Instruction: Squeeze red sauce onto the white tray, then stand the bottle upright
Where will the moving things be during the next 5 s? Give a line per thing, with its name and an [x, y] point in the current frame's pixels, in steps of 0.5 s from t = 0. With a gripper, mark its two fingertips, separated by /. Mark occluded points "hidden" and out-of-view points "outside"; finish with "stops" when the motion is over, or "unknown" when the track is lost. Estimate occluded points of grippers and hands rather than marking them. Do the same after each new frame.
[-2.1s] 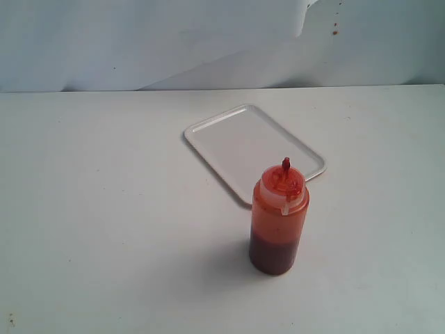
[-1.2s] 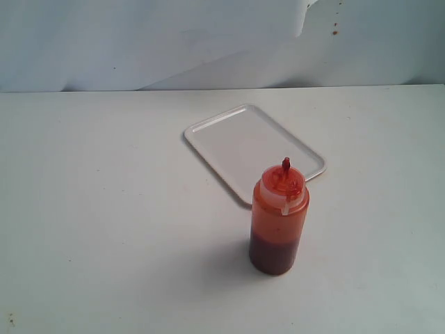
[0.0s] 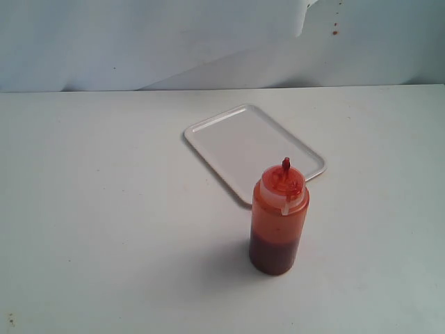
robot's left gripper: outside outside outside outside [118, 176]/[118, 176] [130, 185]/[130, 185] [165, 207]/[165, 207] [168, 221]/[168, 221] [177, 194]/[191, 237] [172, 185]/[192, 233] [172, 183]/[192, 229]

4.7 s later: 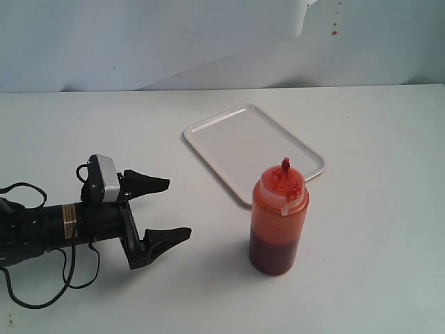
robot's left gripper: [172, 185]/[192, 233] [175, 175]/[196, 214] [185, 179]/[200, 222] [231, 182]/[242, 236] [232, 185]/[243, 238] [232, 186]/[243, 239] [233, 179]/[246, 231] [236, 189]/[243, 245] [236, 193]/[243, 250] [245, 201]/[255, 258] [246, 201]/[256, 255]

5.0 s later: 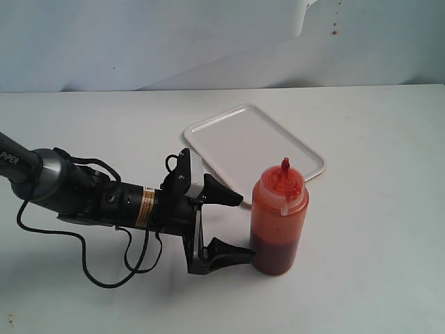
red sauce squeeze bottle: [278, 221] [279, 220] [280, 219] [281, 218] [283, 214] [286, 212] stops
robot's left gripper: [246, 201]/[256, 255] [250, 200]/[260, 253] [256, 204]/[264, 255] [281, 204]/[287, 260] [288, 206]/[296, 258] [304, 206]/[311, 262] [304, 205]/[311, 261] [304, 205]/[311, 261] [304, 205]/[311, 261] [304, 205]/[311, 261] [305, 216]/[308, 254]

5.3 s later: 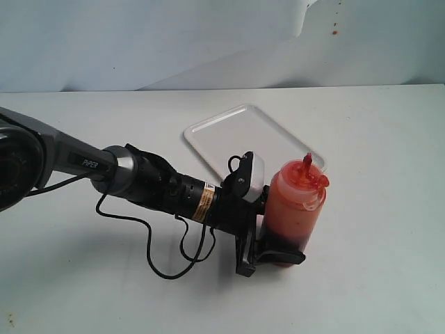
red sauce squeeze bottle: [292, 214] [276, 215] [246, 169] [233, 144] [231, 143] [229, 141] [229, 141] [229, 141] [229, 141] [229, 141] [229, 136]
robot's left gripper: [305, 219]/[307, 259] [300, 223]/[298, 264] [270, 178]/[262, 219] [251, 152]/[244, 191] [251, 152]/[244, 191] [251, 152]/[244, 191] [251, 152]/[245, 191] [251, 152]/[245, 191] [251, 152]/[245, 191] [251, 152]/[245, 191] [246, 149]/[244, 187]
robot's right gripper: outside outside outside outside outside outside outside outside outside outside [435, 149]/outside

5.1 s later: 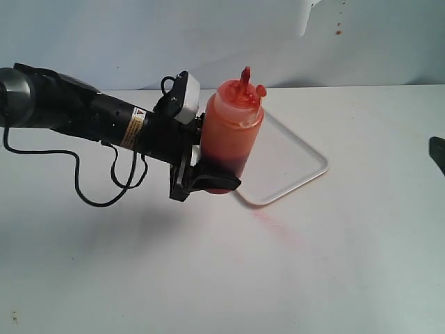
red sauce squeeze bottle: [229, 136] [209, 103] [218, 74] [221, 59] [213, 64] [206, 68] [199, 73] [195, 76] stops
robot's left gripper: [242, 146]/[242, 182] [203, 116]/[221, 142] [200, 73]/[217, 107] [180, 36]/[191, 76] [181, 37]/[185, 77] [185, 39]/[181, 78] [188, 40]/[177, 77] [192, 42]/[172, 74] stops
robot's right gripper: [425, 150]/outside [378, 134]/outside [327, 143]/[386, 97] [282, 165]/[333, 112] [279, 167]/[329, 113] [279, 167]/[329, 113] [281, 160]/[333, 106] [263, 121]/[310, 74] [229, 133]/[265, 80] [219, 129]/[258, 82] [209, 131]/[244, 83]

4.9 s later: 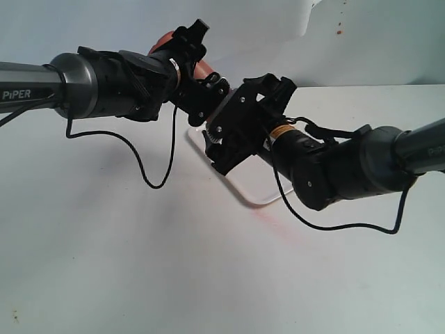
red sauce squeeze bottle: [194, 79] [203, 76] [211, 77] [202, 69] [199, 66] [200, 69] [200, 71] [199, 73] stops
robot's left gripper: [194, 43]/[171, 74] [203, 43]/[182, 75] [207, 41]/[185, 73] [203, 37]/[180, 70] [203, 32]/[181, 66] [203, 33]/[180, 66] [203, 36]/[180, 69] [203, 38]/[179, 69] stops
robot's right gripper: [212, 133]/[247, 84] [213, 128]/[251, 83] [222, 122]/[260, 84] [205, 105]/[241, 68] [210, 104]/[241, 76] [211, 105]/[241, 77] [210, 111]/[240, 84] [204, 128]/[242, 90] [209, 137]/[240, 103] [212, 131]/[244, 94] [222, 132]/[260, 96]

